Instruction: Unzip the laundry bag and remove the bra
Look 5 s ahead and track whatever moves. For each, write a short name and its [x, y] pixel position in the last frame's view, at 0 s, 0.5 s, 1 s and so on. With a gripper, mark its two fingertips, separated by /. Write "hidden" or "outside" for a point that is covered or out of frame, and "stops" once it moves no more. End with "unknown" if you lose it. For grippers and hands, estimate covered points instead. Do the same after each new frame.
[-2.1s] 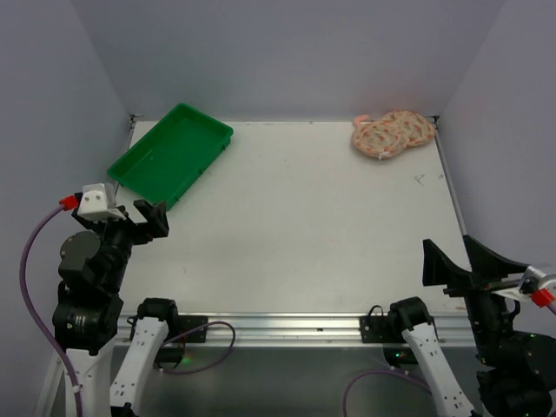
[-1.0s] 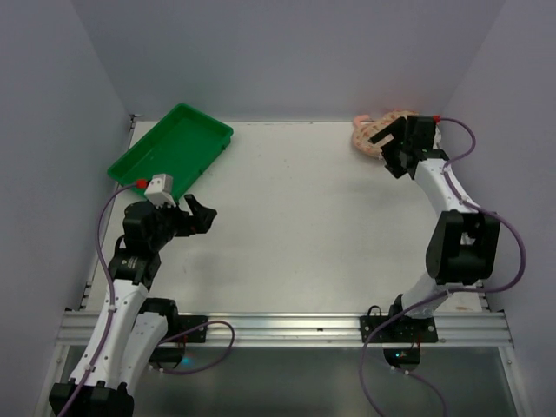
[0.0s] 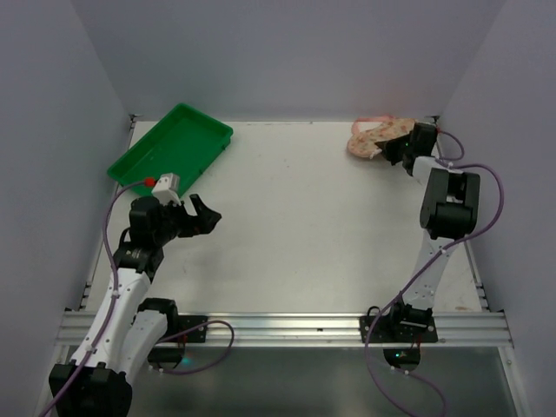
pink floral laundry bag: [385, 137] [332, 201] [319, 212] [314, 211] [308, 214] [308, 213] [310, 215] stops
robot's left gripper: [196, 218]/[220, 216] [234, 231]/[255, 231] [281, 259]/[301, 261] [291, 247]/[306, 248] [276, 252]/[292, 252] [279, 254]/[294, 253] [278, 257]/[293, 257] [281, 261]/[293, 261] [286, 262]/[297, 262] [292, 260]/[298, 259] [293, 259]/[293, 259]
robot's right gripper: [377, 143]/[378, 144] [323, 215]/[323, 215] [308, 230]/[308, 230] [297, 230]/[307, 244] [317, 225]/[337, 241] [319, 219]/[331, 229] [324, 232]/[324, 232] [324, 230]/[324, 230] [322, 231]/[322, 231] stops

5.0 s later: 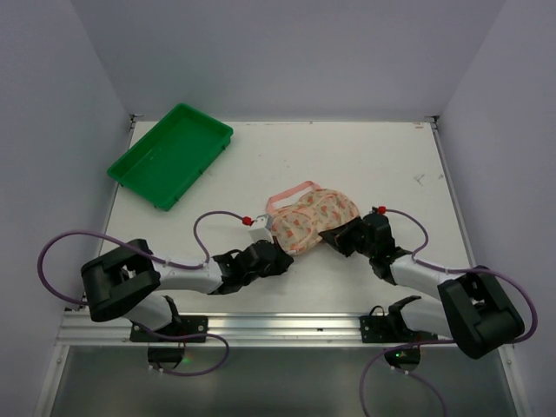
pink floral laundry bag: [313, 218] [302, 217] [301, 219] [312, 218] [309, 219] [279, 212] [282, 212] [288, 214] [290, 213] [287, 216] [271, 224]
robot's left gripper: [292, 259]/[292, 259] [268, 252]/[268, 252] [276, 259]/[276, 259] [298, 262]/[298, 262] [289, 261]/[289, 261] [266, 254]/[266, 254] [295, 257]/[295, 257] [306, 261]/[306, 261] [302, 258]/[302, 258] [275, 245]/[275, 245] [280, 261]/[280, 261]
robot's right gripper: [321, 234]/[321, 234] [319, 225]/[319, 225] [308, 220]/[328, 231] [300, 246]/[318, 262] [304, 248]/[304, 248] [301, 228]/[308, 230] [301, 252]/[321, 263] [301, 237]/[316, 252] [305, 241]/[305, 241] [307, 226]/[308, 226] [307, 218]/[325, 227]

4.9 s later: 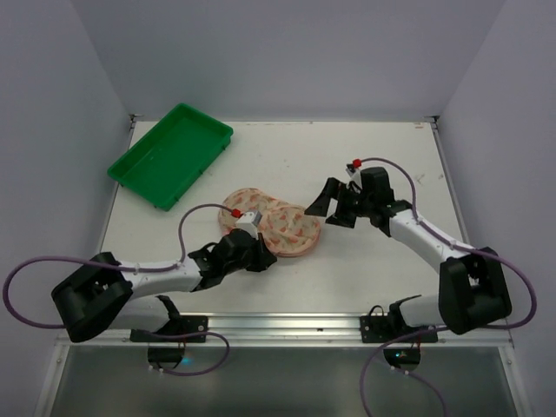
pink floral laundry bag: [269, 222] [277, 231] [281, 231] [293, 224] [293, 225] [319, 215] [324, 210] [313, 209] [290, 206] [286, 210] [286, 211]
robot's left gripper: [276, 259]/[276, 259] [307, 258]/[307, 258] [307, 259]/[307, 259] [270, 256]/[270, 256] [255, 252]/[255, 252] [297, 258]/[297, 258] [313, 260]/[313, 260] [274, 252]/[274, 252] [271, 257]/[271, 257] [310, 255]/[310, 255] [310, 257]/[310, 257]
robot's right gripper: [306, 212]/[324, 221] [309, 240]/[325, 255] [305, 240]/[310, 246] [331, 226]/[331, 226] [325, 203]/[339, 216] [324, 236]/[337, 252] [312, 246]/[317, 252] [318, 231]/[318, 231] [309, 212]/[326, 220] [309, 244]/[324, 259] [311, 243]/[313, 245]

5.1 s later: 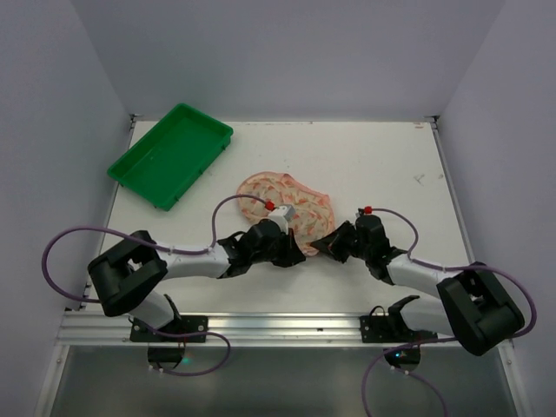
pink floral laundry bag: [286, 211] [285, 214] [285, 212] [286, 211] [286, 211] [292, 215] [304, 226] [301, 229] [286, 227] [280, 228] [280, 228]
robot's left gripper: [305, 258]/[305, 258] [284, 252]/[284, 252] [249, 249]/[260, 249] [259, 205]/[287, 202] [292, 184]/[314, 185] [296, 193]/[299, 194] [327, 218]/[327, 218] [292, 193]/[293, 193] [217, 200]/[248, 198] [283, 215]/[313, 221] [315, 218]/[337, 223]
robot's right gripper: [313, 244]/[313, 244] [310, 245]/[310, 245] [284, 260]/[301, 269] [324, 223]/[347, 232] [335, 238]/[358, 246] [334, 241]/[356, 250] [346, 237]/[367, 246] [349, 235]/[372, 242] [345, 237]/[369, 244] [352, 237]/[375, 247] [355, 238]/[377, 249]

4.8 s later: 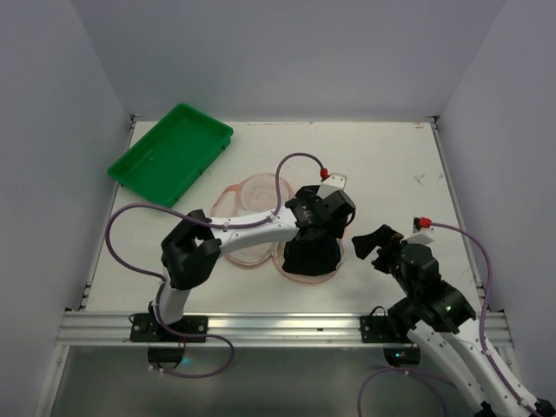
black bra: [314, 230] [314, 230] [314, 230] [312, 230] [318, 233] [225, 155] [168, 144] [178, 136] [180, 147] [181, 158] [180, 159]
robot's left gripper: [311, 218]/[336, 225] [315, 222]/[333, 227] [321, 223]/[322, 224] [321, 216]/[321, 216] [314, 196]/[314, 196] [201, 116]/[201, 116] [141, 100]/[141, 100] [161, 107]/[161, 107] [158, 116]/[158, 116] [178, 143]/[179, 144] [166, 136]/[194, 142]
robot's right gripper: [355, 238]/[377, 249] [355, 238]/[377, 249] [355, 238]/[377, 249] [357, 239]/[378, 250] [357, 238]/[378, 249] [357, 239]/[378, 250] [347, 242]/[371, 252] [337, 239]/[362, 248] [332, 239]/[357, 247] [331, 238]/[356, 245] [331, 234]/[356, 241]

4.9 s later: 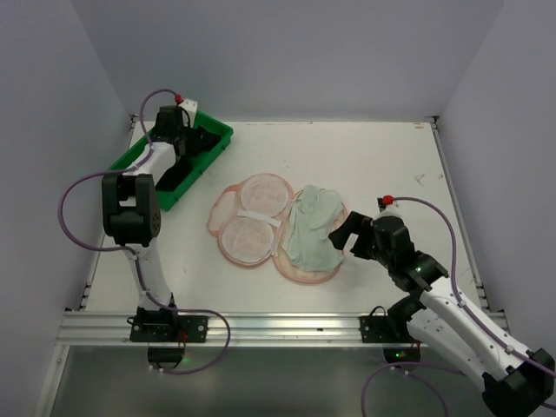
pale green bra: [314, 229] [314, 229] [314, 229] [314, 228] [309, 214] [272, 182] [191, 156] [171, 152] stops
robot's left gripper: [165, 140]/[192, 147] [242, 157]/[273, 159] [300, 221]/[327, 225] [308, 229]/[312, 230] [313, 213]/[313, 213] [234, 140]/[234, 140] [173, 130]/[173, 130] [159, 138]/[178, 145] [192, 145]/[221, 139] [214, 212]/[237, 208] [219, 226]/[237, 224]
robot's right gripper: [331, 234]/[355, 241] [342, 233]/[366, 242] [352, 238]/[374, 249] [352, 240]/[375, 251] [352, 240]/[375, 251] [352, 241]/[374, 252] [345, 245]/[370, 255] [336, 249]/[361, 258] [330, 242]/[355, 249] [328, 227]/[352, 236] [329, 234]/[334, 237]

